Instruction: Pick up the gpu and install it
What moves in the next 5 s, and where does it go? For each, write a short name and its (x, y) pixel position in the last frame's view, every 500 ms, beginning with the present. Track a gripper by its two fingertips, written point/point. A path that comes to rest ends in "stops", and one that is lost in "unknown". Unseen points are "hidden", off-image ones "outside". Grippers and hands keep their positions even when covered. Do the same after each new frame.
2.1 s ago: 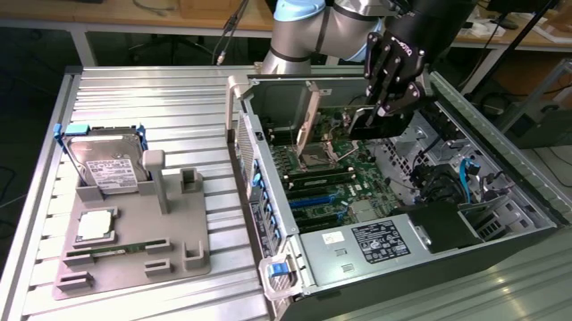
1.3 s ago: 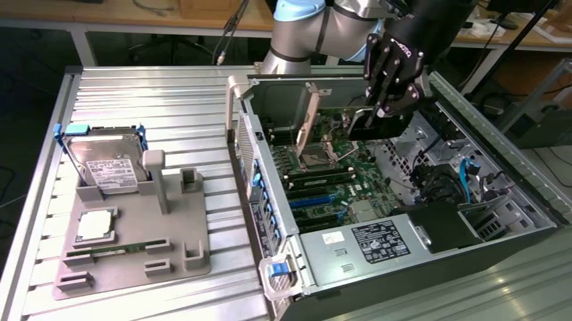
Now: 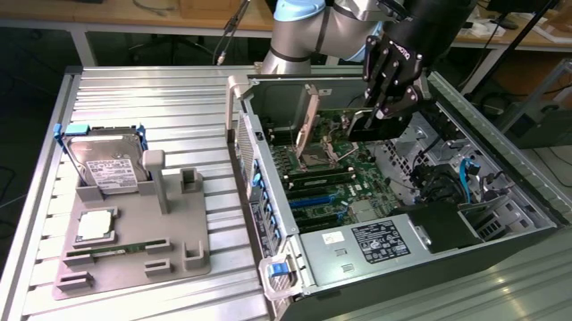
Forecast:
graphics card: (355, 126) (355, 126) (354, 128) (353, 128) (353, 129) (352, 131) (351, 133) (351, 134) (350, 135) stops
gripper: (367, 116)/(372, 124) (366, 116)/(371, 125) (366, 117)/(371, 126) (366, 118)/(370, 126) (365, 119)/(370, 127) (365, 120)/(369, 128) (364, 121)/(369, 130) (363, 123)/(368, 131) (362, 124)/(367, 133) stops

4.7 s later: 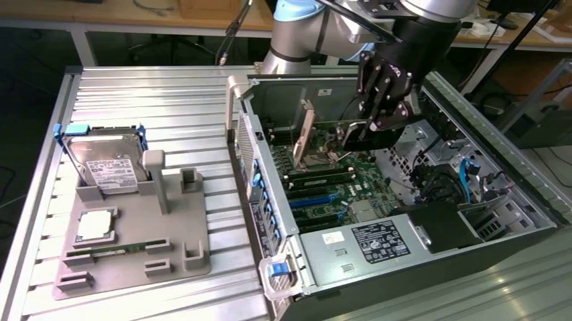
graphics card: (349, 138) (348, 139) (348, 141) (347, 142) (346, 143) (345, 143) (345, 144) (345, 145) stops
gripper: (361, 127)/(366, 135) (360, 128)/(365, 136) (360, 130)/(364, 138) (359, 131)/(364, 139) (359, 132)/(363, 140) (358, 133)/(363, 141) (358, 133)/(363, 141) stops

